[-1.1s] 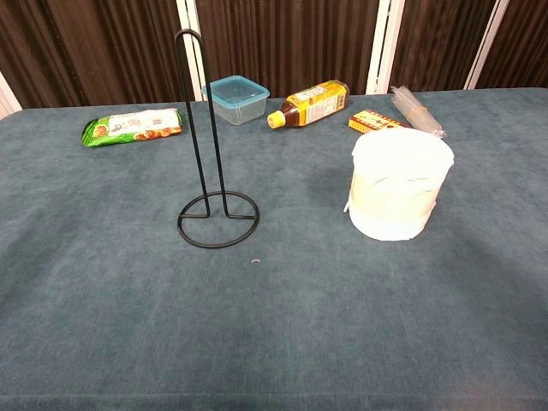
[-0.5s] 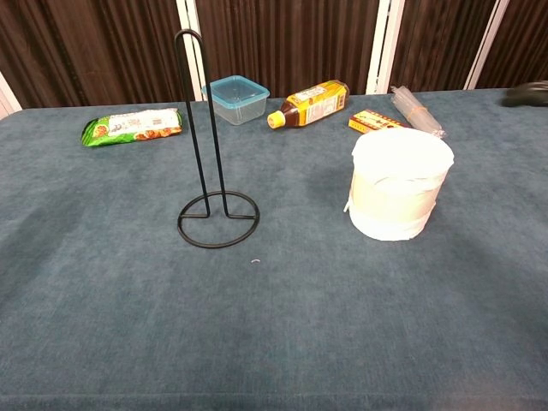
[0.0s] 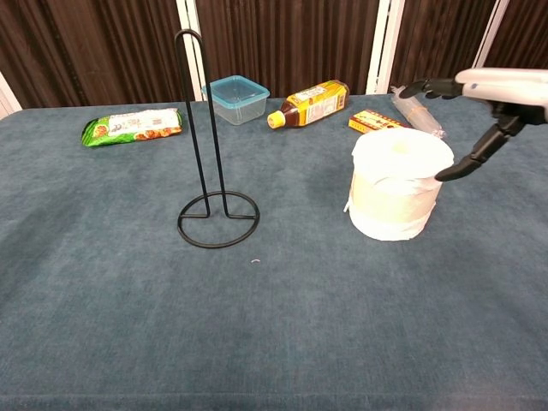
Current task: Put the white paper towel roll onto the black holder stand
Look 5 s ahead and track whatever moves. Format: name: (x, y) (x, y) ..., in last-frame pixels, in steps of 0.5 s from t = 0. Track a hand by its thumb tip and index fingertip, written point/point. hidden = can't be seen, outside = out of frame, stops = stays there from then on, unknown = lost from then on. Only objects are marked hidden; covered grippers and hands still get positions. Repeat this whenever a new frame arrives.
white paper towel roll: (397, 183) (397, 183) (395, 152) (315, 11) (196, 2) (173, 15) (185, 30) (200, 75) (211, 181) stops
five-fingered robot hand: (435, 178)/(399, 96) (416, 198)/(387, 128) (408, 159)/(391, 94) outside outside outside (176, 5)/(179, 0) (184, 14)/(193, 0) outside (413, 103)/(437, 26) outside

